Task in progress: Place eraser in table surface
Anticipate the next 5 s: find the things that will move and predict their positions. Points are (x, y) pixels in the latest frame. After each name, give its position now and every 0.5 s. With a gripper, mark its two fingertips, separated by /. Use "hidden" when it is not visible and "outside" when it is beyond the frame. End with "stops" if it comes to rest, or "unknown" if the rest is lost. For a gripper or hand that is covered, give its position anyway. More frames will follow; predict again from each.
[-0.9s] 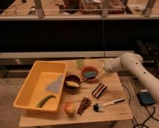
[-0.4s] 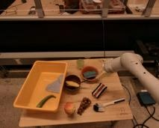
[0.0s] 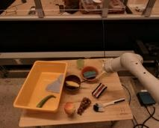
robot's right gripper: (96, 76)/(99, 60) (96, 76)/(99, 60) (96, 76)/(99, 60) (97, 76)/(99, 61) (105, 82)/(98, 67) (105, 83)/(98, 68) (105, 90)/(96, 75) (105, 93)/(94, 79) (105, 96)/(95, 83) (105, 98)/(95, 85) (105, 99)/(96, 87)

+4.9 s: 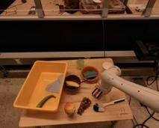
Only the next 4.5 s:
striped eraser: (99, 91) (101, 93) (102, 95) (104, 91) (107, 81) (109, 74) (106, 79) (103, 85) (103, 88) (102, 90)
robot's right gripper: (105, 99)/(95, 86) (103, 97)/(98, 90) (101, 94)/(101, 93) (102, 90)/(101, 89) (106, 78)/(105, 77) (108, 72)/(108, 71) (104, 76)/(103, 75) (102, 83)/(101, 83) (102, 87)/(100, 85) (103, 93)/(98, 82)

